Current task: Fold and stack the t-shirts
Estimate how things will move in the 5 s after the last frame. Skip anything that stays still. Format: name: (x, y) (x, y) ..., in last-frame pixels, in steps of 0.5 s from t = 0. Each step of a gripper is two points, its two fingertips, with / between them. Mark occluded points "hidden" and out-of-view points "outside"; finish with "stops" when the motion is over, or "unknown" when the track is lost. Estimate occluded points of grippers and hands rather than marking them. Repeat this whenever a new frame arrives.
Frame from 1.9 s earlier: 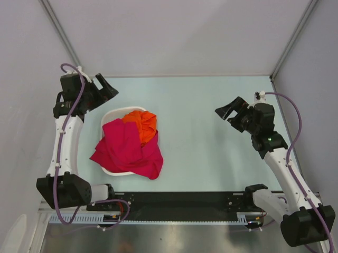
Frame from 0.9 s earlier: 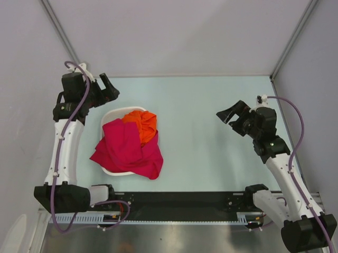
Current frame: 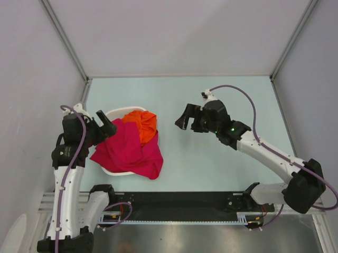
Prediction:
white laundry basket: (128, 141) (128, 141) (128, 141) (128, 141) (122, 134) (112, 111) (101, 95) (94, 92) stops
crimson t-shirt with white label: (133, 150) (133, 150) (133, 150) (133, 150) (128, 142) (117, 117) (105, 102) (98, 97) stops
orange t-shirt: (137, 127) (137, 127) (137, 127) (137, 127) (131, 120) (121, 99) (112, 87) (105, 83) stops
dark crimson t-shirt: (117, 152) (117, 152) (117, 152) (117, 152) (113, 145) (103, 119) (93, 101) (87, 97) stops
robot's left gripper: (99, 136)/(116, 127) (87, 148)/(99, 134) (130, 134)/(147, 132) (146, 143)/(160, 144) (146, 142)/(150, 142) (133, 118)/(137, 119) (117, 100)/(120, 101) (112, 97)/(115, 97) (106, 99)/(116, 100) (100, 98)/(119, 92) (107, 124)/(124, 115)
robot's right gripper: (176, 123)/(191, 125) (167, 125)/(183, 126) (186, 117)/(201, 122) (209, 125)/(225, 132) (209, 129)/(225, 137) (204, 127)/(220, 133) (204, 123)/(220, 129) (204, 121)/(221, 128) (207, 117)/(224, 124) (205, 112)/(221, 119) (191, 109)/(205, 115)

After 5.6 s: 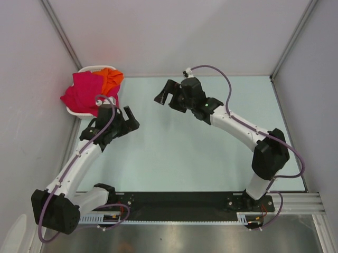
robot's left gripper: (122, 131)/(138, 124) (103, 117)/(119, 107) (105, 115)/(120, 106) (101, 115)/(116, 105) (112, 130)/(126, 121) (132, 141)/(147, 134) (129, 136)/(144, 129) (126, 130)/(141, 122) (122, 104)/(138, 98) (103, 91)/(118, 84) (79, 98)/(91, 88)
robot's right gripper: (156, 99)/(171, 105) (188, 118)/(203, 124) (191, 119)/(206, 124) (173, 114)/(187, 117) (185, 139)/(200, 142) (193, 98)/(207, 106) (213, 139)/(227, 146) (199, 108)/(213, 115) (201, 126)/(216, 131) (204, 101)/(219, 106) (206, 111)/(220, 116)

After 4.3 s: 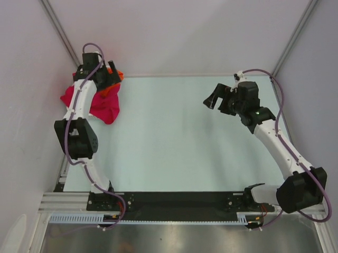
robot's left gripper: (106, 88)/(122, 81) (80, 99)/(93, 89) (87, 99)/(97, 92) (88, 94)/(89, 93) (84, 98)/(93, 93) (88, 96)/(88, 96) (85, 92)/(85, 92) (81, 89)/(81, 89) (80, 89)/(80, 89) (77, 84)/(77, 84) (75, 79)/(75, 79)
robot's right gripper: (204, 102)/(219, 107) (205, 108)/(220, 113) (207, 112)/(222, 117) (208, 111)/(223, 117) (208, 112)/(223, 117) (208, 112)/(223, 118) (206, 113)/(221, 120) (171, 103)/(183, 104) (175, 110)/(189, 112) (177, 112)/(191, 114) (176, 109)/(190, 111)

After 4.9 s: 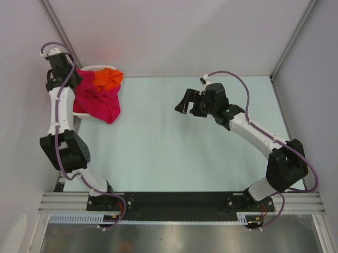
crimson t-shirt with white label: (96, 97) (83, 89) (103, 86) (125, 83) (148, 102) (170, 132) (170, 132) (169, 132) (169, 132) (177, 133) (185, 134)
robot's left gripper: (76, 80)/(76, 80) (52, 49)/(52, 49) (50, 15)/(50, 15) (92, 22)/(92, 22) (170, 86)/(170, 86) (181, 132)/(181, 132) (181, 127)/(185, 127) (152, 112)/(171, 111) (127, 145)/(141, 138) (127, 148)/(141, 141) (136, 139)/(149, 133)
robot's right gripper: (176, 109)/(190, 111) (177, 113)/(191, 115) (188, 111)/(202, 115) (206, 108)/(220, 114) (227, 112)/(242, 121) (225, 124)/(240, 133) (223, 123)/(238, 131) (197, 119)/(213, 120) (157, 129)/(173, 124) (172, 129)/(177, 127) (207, 119)/(207, 119)

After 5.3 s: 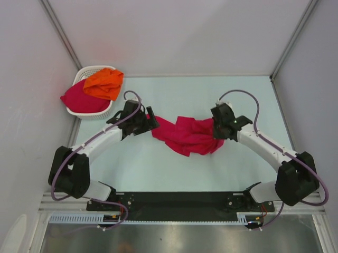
crimson t-shirt with white label: (189, 135) (192, 137) (194, 139) (194, 139) (195, 139) (196, 140) (196, 140) (196, 140) (196, 140) (195, 135) (193, 114)
robot's left gripper: (146, 130)/(159, 126) (141, 124)/(155, 119) (136, 125)/(150, 119) (135, 128)/(148, 123) (135, 129)/(148, 123) (142, 127)/(153, 121) (145, 122)/(152, 117) (145, 121)/(150, 116) (146, 119)/(147, 117) (143, 115)/(143, 115) (127, 70)/(127, 70)
robot's right gripper: (216, 136)/(217, 136) (202, 121)/(220, 121) (175, 117)/(189, 115) (176, 119)/(184, 118) (182, 119)/(182, 119) (197, 115)/(197, 115) (199, 117)/(199, 117) (202, 117)/(202, 117) (202, 117)/(202, 117) (209, 106)/(209, 106) (246, 56)/(246, 56)

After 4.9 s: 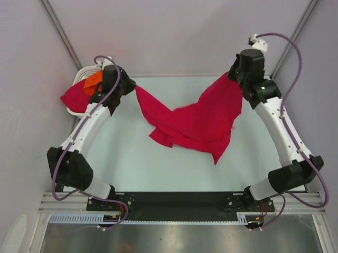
crimson t-shirt with white label: (196, 120) (186, 98) (185, 102) (186, 87) (180, 81) (184, 80) (186, 79) (188, 72) (197, 68) (196, 93) (196, 120)
robot's left gripper: (134, 82)/(134, 82) (105, 55)/(105, 55) (101, 52)/(101, 52) (100, 39)/(100, 39) (84, 32)/(84, 32) (81, 33)/(81, 33) (82, 20)/(82, 20) (90, 16)/(90, 16) (82, 19)/(82, 19) (45, 53)/(45, 53) (44, 70)/(44, 70)
robot's right gripper: (232, 69)/(232, 69) (271, 40)/(271, 40) (270, 41)/(270, 41) (264, 26)/(264, 26) (285, 4)/(285, 4) outside outside outside outside outside outside

